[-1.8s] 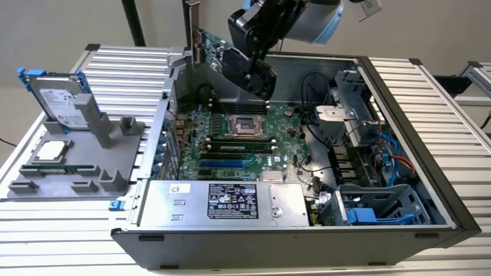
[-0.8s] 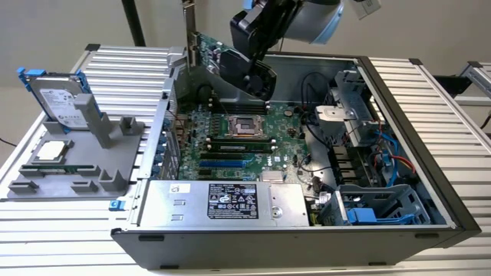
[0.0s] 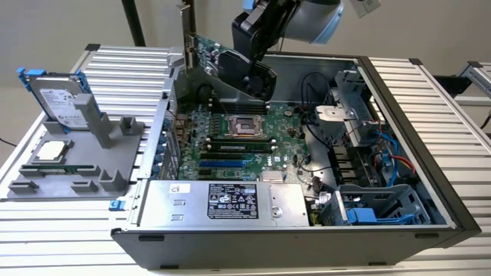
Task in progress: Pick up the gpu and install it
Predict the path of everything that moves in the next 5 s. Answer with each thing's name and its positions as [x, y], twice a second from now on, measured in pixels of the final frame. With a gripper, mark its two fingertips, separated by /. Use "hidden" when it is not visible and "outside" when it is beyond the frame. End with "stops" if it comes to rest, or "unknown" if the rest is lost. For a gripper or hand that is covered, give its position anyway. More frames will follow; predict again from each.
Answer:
graphics card with black cooler: [230, 64] [229, 65] [227, 66] [226, 68] [225, 69] [224, 70] [224, 71] [222, 72] [222, 73] stops

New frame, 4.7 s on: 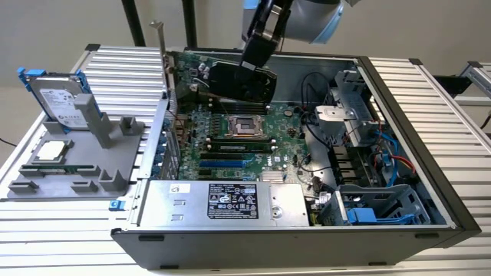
graphics card with black cooler: [220, 75] [219, 77] [219, 78] [218, 80] [217, 82] [217, 83] [217, 84] [218, 85] [218, 87] stops
gripper: [242, 76]/[242, 76] [242, 77]/[242, 77] [242, 78]/[242, 78] [242, 79]/[242, 79] [242, 79]/[242, 79] [242, 80]/[242, 80] [242, 81]/[242, 81] [242, 81]/[242, 81] [243, 82]/[243, 82] [244, 85]/[244, 85] [244, 87]/[244, 87]

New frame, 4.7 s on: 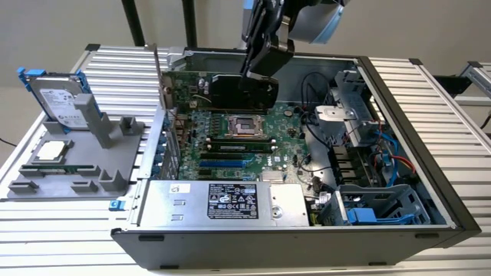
graphics card with black cooler: [219, 89] [219, 91] [220, 93] [220, 94] [220, 95] [220, 96] [221, 97] [221, 98] [221, 99] [221, 103] [221, 106]
gripper: [244, 86]/[244, 86] [244, 88]/[244, 88] [245, 91]/[245, 91] [245, 91]/[245, 91] [245, 92]/[245, 92] [245, 93]/[245, 93] [246, 95]/[246, 95] [246, 95]/[246, 95] [246, 96]/[246, 96] [245, 100]/[245, 100] [245, 103]/[245, 103]

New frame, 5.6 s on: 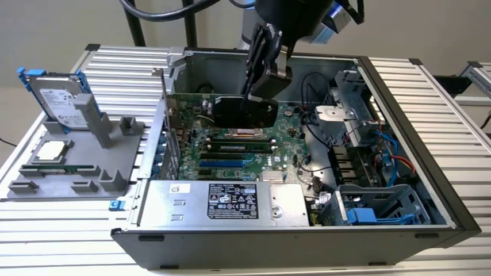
graphics card with black cooler: [221, 110] [221, 112] [221, 114] [221, 116] [221, 117] [221, 118] [221, 119] [221, 121] [221, 122] stops
gripper: [245, 106]/[245, 106] [245, 109]/[245, 109] [245, 112]/[245, 112] [245, 112]/[245, 112] [245, 113]/[245, 113] [245, 114]/[245, 114] [245, 116]/[245, 116] [245, 117]/[245, 117] [245, 119]/[245, 119] stops

